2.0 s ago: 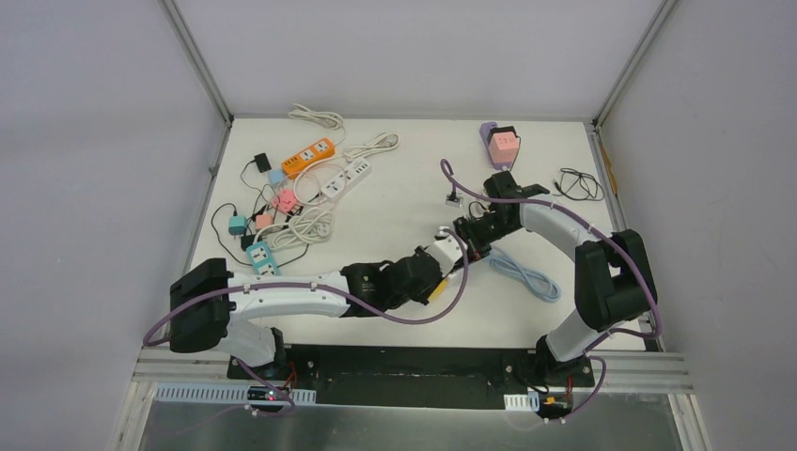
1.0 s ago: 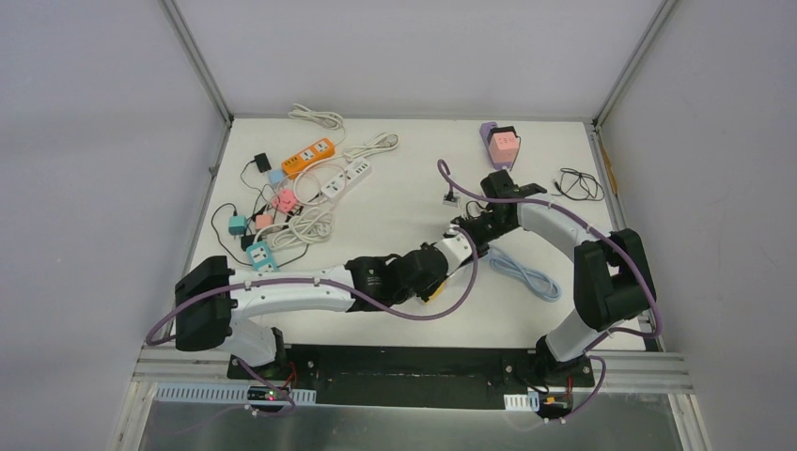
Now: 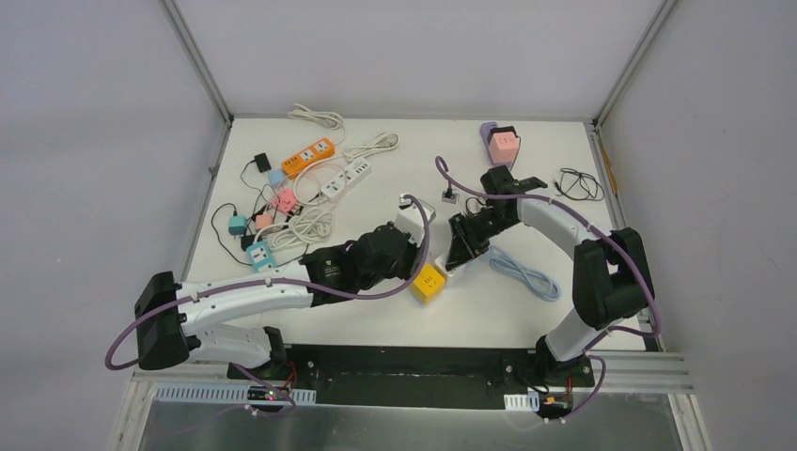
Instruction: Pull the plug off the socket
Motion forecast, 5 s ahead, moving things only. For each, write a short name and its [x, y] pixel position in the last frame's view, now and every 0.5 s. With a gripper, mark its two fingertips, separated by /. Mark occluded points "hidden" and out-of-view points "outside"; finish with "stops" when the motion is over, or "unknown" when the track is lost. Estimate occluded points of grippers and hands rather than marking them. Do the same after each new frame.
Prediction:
robot's left gripper: [421, 249]/[425, 252] [389, 247]/[393, 249] [358, 255]/[362, 256] [343, 265]/[347, 265] [334, 270]/[339, 269] [329, 273]/[333, 273] [315, 271]/[319, 270] [309, 266]/[314, 265] [309, 260]/[313, 259] [307, 258]/[314, 256] [304, 253]/[321, 250]
robot's right gripper: [447, 268]/[450, 266] [458, 266]/[460, 264] [465, 262]/[467, 259] stops

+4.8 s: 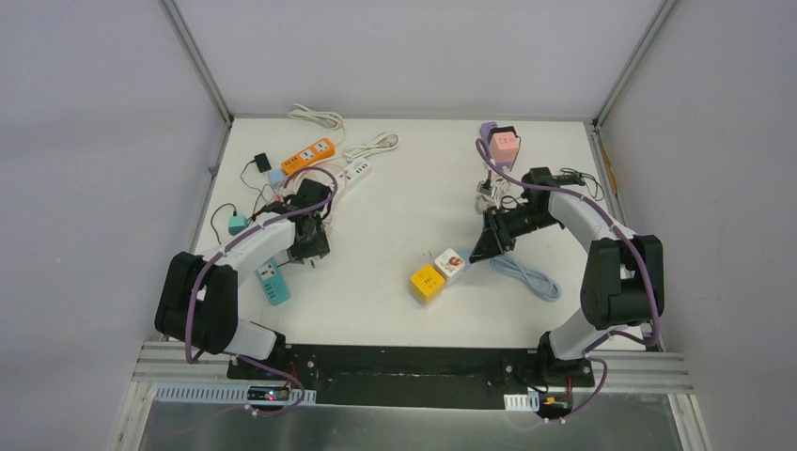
robot's left gripper: [303, 257]/[318, 254] [308, 249]/[325, 246] [331, 253]/[347, 249] [335, 240]/[354, 235] [347, 237]/[374, 232] [385, 226]/[416, 241] [371, 218]/[406, 232] [405, 250]/[436, 265] [424, 262]/[452, 284] [417, 264]/[443, 286] [417, 265]/[441, 289]

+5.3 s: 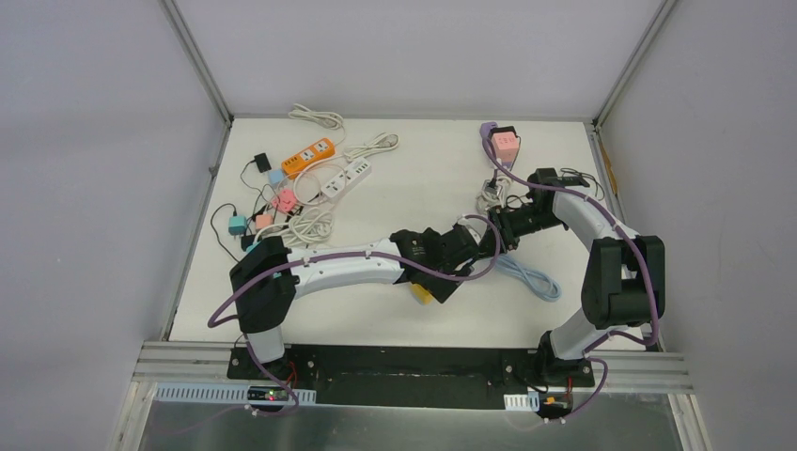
robot's right gripper: [473, 257]/[476, 255] [473, 257]/[476, 254] [469, 256]/[470, 256] [456, 265]/[456, 265] [455, 266]/[455, 266] [455, 266]/[455, 266] [456, 268]/[456, 268] stops

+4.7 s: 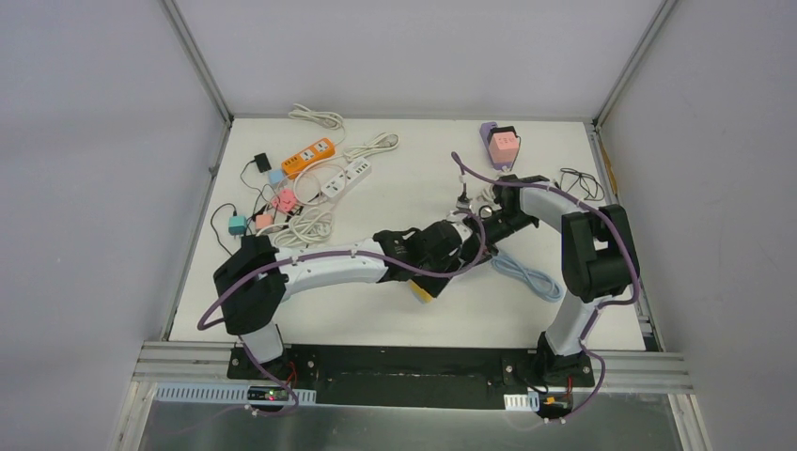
robot's right gripper: [456, 271]/[456, 271] [457, 275]/[457, 275] [463, 275]/[463, 275] [460, 269]/[462, 268] [474, 247]/[478, 242] [452, 271]/[463, 265] [453, 270]/[463, 268] [452, 270]/[462, 269] [452, 270]/[462, 269] [451, 270]/[462, 269] [449, 266]/[461, 262]

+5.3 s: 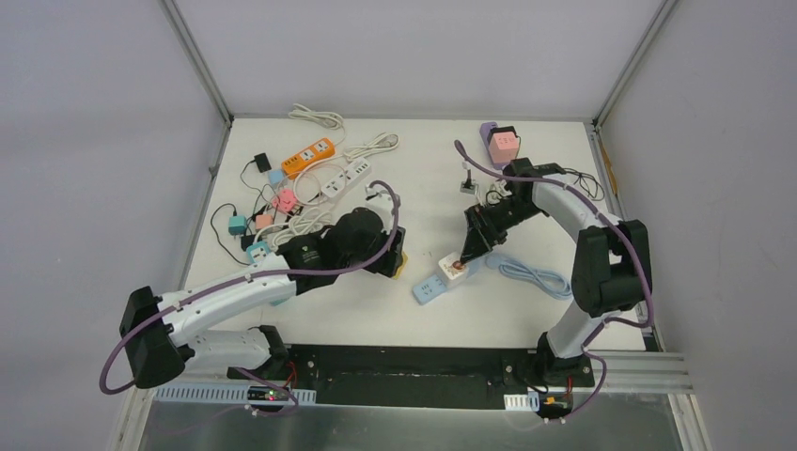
yellow cube adapter: [392, 262] [367, 252] [351, 241] [347, 234] [347, 232] [350, 221] stops
robot's left gripper: [381, 248]/[401, 257] [348, 233]/[369, 235] [340, 231]/[361, 230] [341, 226]/[360, 225] [339, 224]/[360, 224] [331, 221]/[359, 220] [314, 203]/[349, 203] [339, 226]/[366, 222] [352, 246]/[374, 238] [366, 259]/[389, 252] [365, 264]/[387, 256]
robot's right gripper: [462, 261]/[470, 254] [480, 256]/[487, 249] [484, 253]/[492, 247] [485, 256]/[493, 251] [488, 254]/[496, 249] [489, 256]/[498, 251] [495, 254]/[505, 247] [497, 252]/[506, 246] [491, 255]/[502, 246] [467, 268]/[480, 253] [453, 267]/[470, 253]

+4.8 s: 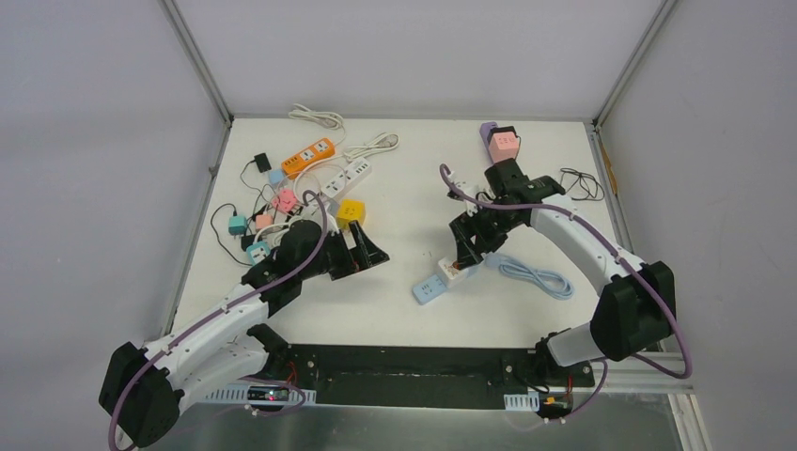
white cube adapter with picture: [453, 269] [453, 269] [453, 269] [453, 269] hidden [473, 247] [485, 247] [486, 247] hidden hidden hidden
light blue power strip: [446, 279] [446, 279] [446, 279] [447, 279] [451, 274] [460, 258] [471, 257] [468, 259] stops
robot's left gripper: [366, 263]/[388, 255] [364, 265]/[387, 256] [367, 266]/[391, 257] [367, 265]/[391, 256] [370, 262]/[393, 255] [392, 261]/[412, 251] [423, 264]/[439, 253] [442, 269]/[457, 259] [453, 267]/[461, 261] [455, 267]/[460, 264] [446, 263]/[452, 260]
robot's right gripper: [459, 267]/[474, 253] [444, 269]/[465, 253] [439, 279]/[462, 261] [443, 282]/[462, 265] [450, 277]/[466, 263] [461, 254]/[478, 245] [469, 257]/[486, 249] [469, 256]/[486, 248] [462, 261]/[475, 252] stops

